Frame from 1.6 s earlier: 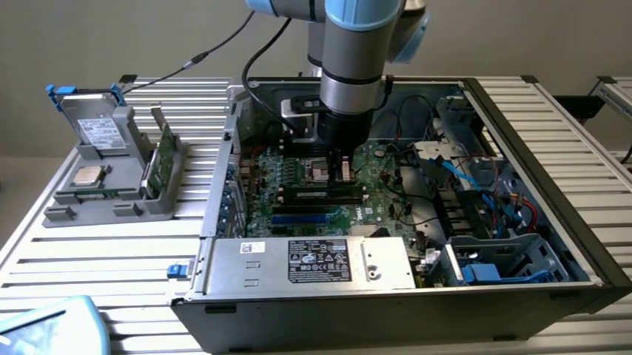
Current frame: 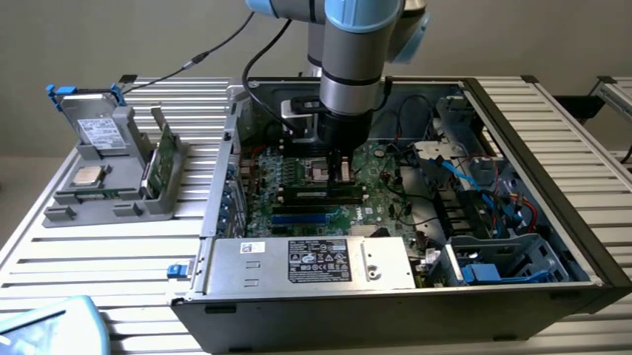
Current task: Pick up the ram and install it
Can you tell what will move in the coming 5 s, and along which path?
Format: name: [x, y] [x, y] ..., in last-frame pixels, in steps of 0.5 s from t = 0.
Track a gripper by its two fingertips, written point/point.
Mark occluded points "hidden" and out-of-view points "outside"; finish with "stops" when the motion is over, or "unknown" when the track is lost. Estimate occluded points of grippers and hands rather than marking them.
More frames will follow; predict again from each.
gripper: [332, 193]/[333, 195] [332, 193]/[333, 194] [332, 193]/[333, 195] [332, 193]/[333, 195] [332, 193]/[333, 195] [332, 190]/[333, 198] [331, 186]/[334, 201] [329, 179]/[331, 195] [325, 178]/[328, 193] [325, 181]/[327, 191] [326, 185]/[326, 187]

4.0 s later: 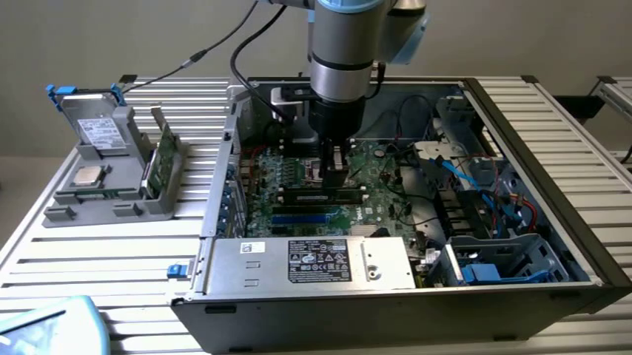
gripper: [325, 178]/[328, 193] [325, 181]/[327, 191] [326, 185]/[326, 187] [326, 186]/[326, 186] [326, 186]/[326, 186] [326, 186]/[326, 186] [337, 187]/[337, 187] [344, 187]/[344, 187] [343, 189]/[343, 189] stops

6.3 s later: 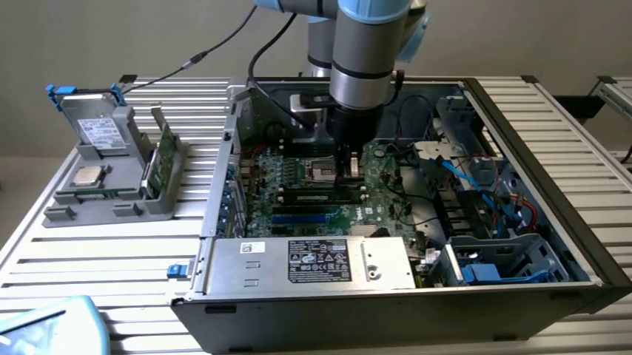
gripper: [340, 190]/[340, 191] [334, 190]/[334, 191] [329, 191]/[329, 191] [326, 191]/[326, 191] [326, 192]/[326, 193] [325, 192]/[326, 193] [325, 193]/[325, 193] [325, 189]/[326, 189] stops

